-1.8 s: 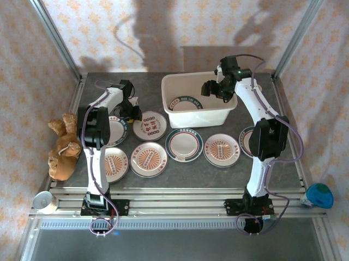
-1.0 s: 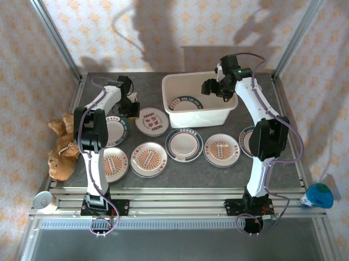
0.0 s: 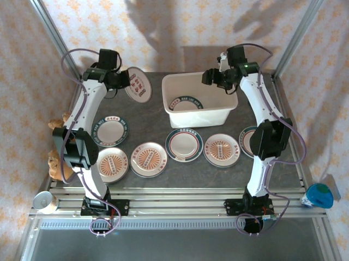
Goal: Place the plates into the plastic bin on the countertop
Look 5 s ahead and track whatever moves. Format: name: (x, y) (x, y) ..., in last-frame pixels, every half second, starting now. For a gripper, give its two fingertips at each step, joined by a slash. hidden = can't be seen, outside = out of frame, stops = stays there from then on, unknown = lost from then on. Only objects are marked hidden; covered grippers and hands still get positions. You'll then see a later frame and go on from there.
white plate with red characters: (138, 85) (149, 57) (183, 60) (185, 60) (187, 60) (189, 60) (187, 62) (189, 71) (192, 87) (190, 99) (190, 103)
robot's left gripper: (124, 82)/(124, 82) (133, 58)/(133, 58) (163, 59)/(163, 59) (167, 60)/(167, 60) (169, 59)/(169, 59) (169, 59)/(169, 59) (167, 67)/(170, 66) (160, 69)/(168, 66) (140, 69)/(148, 65) (140, 78)/(149, 74) (140, 81)/(148, 77)
robot's right gripper: (204, 81)/(216, 84) (203, 72)/(214, 75) (200, 68)/(209, 72) (202, 68)/(209, 72) (202, 67)/(206, 70) (203, 67)/(204, 68) (204, 67)/(204, 67) (205, 70)/(205, 70) (208, 87)/(208, 87) (205, 98)/(205, 98) (204, 102)/(204, 102)

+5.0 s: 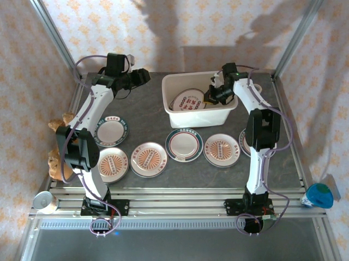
robot's left gripper: (140, 81)/(148, 77) (140, 82)/(148, 78) (140, 84)/(148, 80) (140, 87)/(148, 84) (140, 98)/(148, 95) (145, 120)/(154, 118) (157, 134)/(164, 134) (163, 136)/(169, 136) (165, 139)/(170, 139) (167, 141)/(171, 141) (168, 141)/(170, 141)
robot's right gripper: (204, 102)/(204, 102) (202, 105)/(202, 105) (202, 108)/(204, 108) (200, 107)/(209, 109) (205, 99)/(217, 101) (214, 89)/(228, 91) (216, 98)/(229, 99) (217, 103)/(229, 105) (217, 104)/(229, 106) stops

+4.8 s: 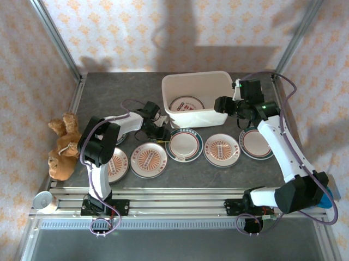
teal-rimmed plate with red ring: (184, 145) (182, 144) (180, 143) (176, 142) (165, 139) (153, 132) (139, 112) (141, 79) (159, 61) (173, 62) (176, 65)
robot's left gripper: (167, 141)/(170, 141) (169, 141)/(170, 141) (168, 138)/(168, 138) (162, 135)/(162, 135) (151, 131)/(151, 131) (139, 129)/(139, 129) (125, 112)/(125, 112) (122, 74)/(122, 74) (140, 63)/(140, 63) (155, 67)/(156, 67) (158, 71)/(158, 71)
robot's right gripper: (217, 105)/(229, 108) (217, 105)/(229, 107) (217, 105)/(230, 107) (217, 105)/(229, 107) (216, 105)/(228, 107) (213, 103)/(224, 105) (209, 95)/(221, 97) (202, 82)/(213, 84) (192, 73)/(202, 75) (190, 75)/(198, 78) (193, 75)/(196, 77)

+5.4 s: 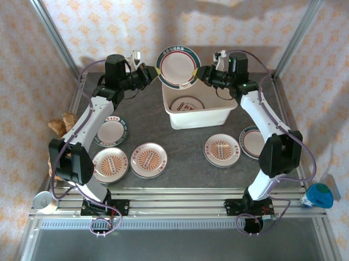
teal-rimmed plate with red ring: (178, 67) (179, 67) (197, 77) (198, 95) (193, 101) (191, 105) (191, 106) (187, 108) stops
robot's left gripper: (159, 72)/(159, 72) (158, 74)/(160, 72) (149, 77)/(156, 73) (141, 85)/(148, 82) (141, 89)/(148, 85) (143, 92)/(150, 88) (143, 93)/(150, 90) (141, 98)/(149, 95) (136, 118)/(145, 116) (134, 141)/(144, 141) (133, 149)/(143, 149)
robot's right gripper: (193, 73)/(194, 74) (195, 72)/(196, 73) (212, 80)/(212, 81) (211, 96)/(212, 96) (206, 101)/(206, 101) (204, 105)/(204, 105) (203, 107)/(204, 107) (201, 107)/(209, 110) (203, 101)/(214, 105) (206, 101)/(219, 104) (207, 104)/(220, 107)

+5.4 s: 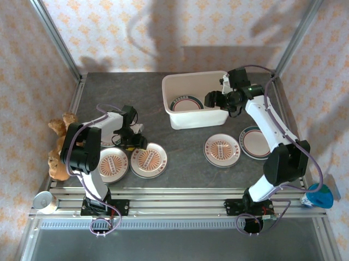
plate with orange sunburst: (149, 160) (150, 160) (156, 158) (156, 148) (149, 131) (142, 99) (158, 82) (172, 76) (176, 73) (179, 73) (181, 73)
robot's left gripper: (135, 150)/(144, 150) (138, 150)/(143, 150) (141, 150)/(144, 150) (142, 141)/(142, 141) (135, 127)/(135, 127) (123, 97)/(123, 97) (140, 82)/(140, 81) (152, 77)/(152, 77) (155, 75)/(156, 75) (159, 75)/(159, 75) (160, 76)/(160, 76)
robot's right gripper: (207, 103)/(220, 106) (207, 103)/(219, 106) (206, 103)/(219, 105) (206, 102)/(219, 105) (206, 102)/(218, 105) (205, 98)/(218, 101) (199, 88)/(210, 90) (196, 82)/(203, 83) (195, 80)/(200, 81) stops

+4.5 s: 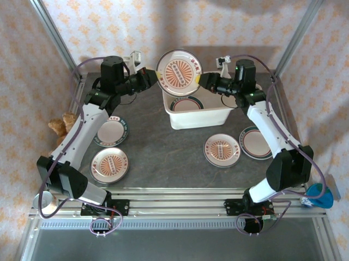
plate with orange sunburst: (179, 73) (181, 73) (184, 73) (190, 74) (196, 75) (194, 92) (190, 99) (189, 105) (188, 107) stops
robot's left gripper: (159, 75)/(159, 75) (160, 76)/(160, 76) (156, 79)/(163, 77) (144, 75)/(155, 72) (129, 85)/(140, 81) (127, 88)/(138, 83) (126, 90)/(138, 85) (128, 92)/(139, 87) (128, 96)/(139, 92) (126, 104)/(137, 99) (110, 118)/(121, 110)
robot's right gripper: (196, 80)/(198, 81) (197, 80)/(198, 80) (201, 80)/(201, 81) (212, 80)/(212, 80) (212, 78)/(212, 78) (208, 92)/(208, 92) (203, 98)/(203, 98) (201, 105)/(201, 105) (200, 106)/(202, 107) (199, 106)/(207, 109) (202, 99)/(213, 101)

